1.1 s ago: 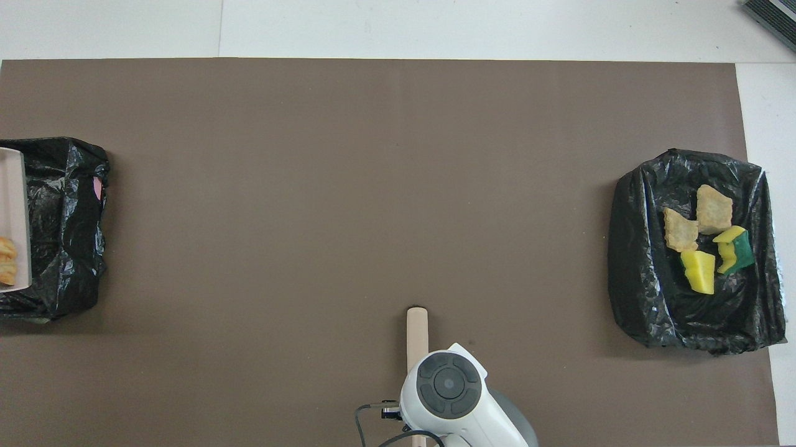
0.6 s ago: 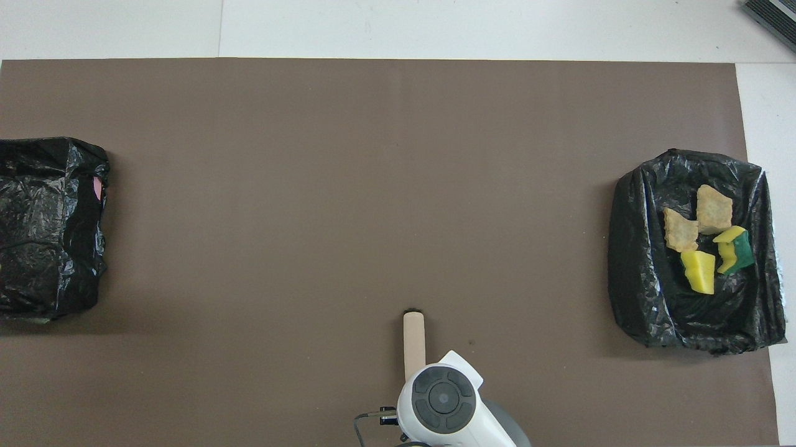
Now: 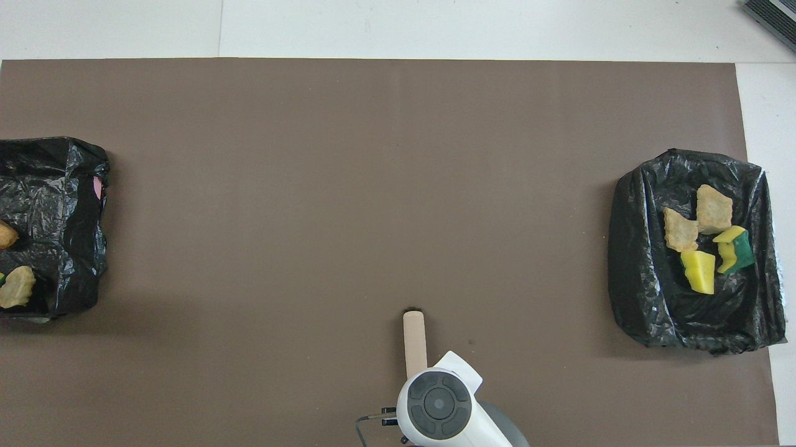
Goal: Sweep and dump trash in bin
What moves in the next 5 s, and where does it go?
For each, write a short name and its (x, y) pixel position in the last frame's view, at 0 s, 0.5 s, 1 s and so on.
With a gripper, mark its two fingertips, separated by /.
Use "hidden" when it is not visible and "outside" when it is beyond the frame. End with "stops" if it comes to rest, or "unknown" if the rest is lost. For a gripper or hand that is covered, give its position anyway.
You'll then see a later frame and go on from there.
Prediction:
beige dustpan: hidden hidden (155, 171) (221, 178) (325, 185) (397, 191) (410, 196) (416, 202) stops
robot's left gripper: outside outside (5, 212)/outside (194, 223)/(179, 214) (317, 221)/(301, 218) (404, 223)/(387, 223) (423, 230)/(407, 230) (422, 238)/(406, 237) (430, 229)/(386, 229) (334, 228)/(279, 225) (218, 239)/(152, 237)
robot's right gripper: (427, 415)/(414, 416) (438, 402)/(400, 403) (459, 347)/(409, 346) (513, 276)/(459, 273) (621, 226)/(556, 219) (720, 216)/(644, 203) outside/(729, 209) outside/(741, 214) outside/(733, 214) stops

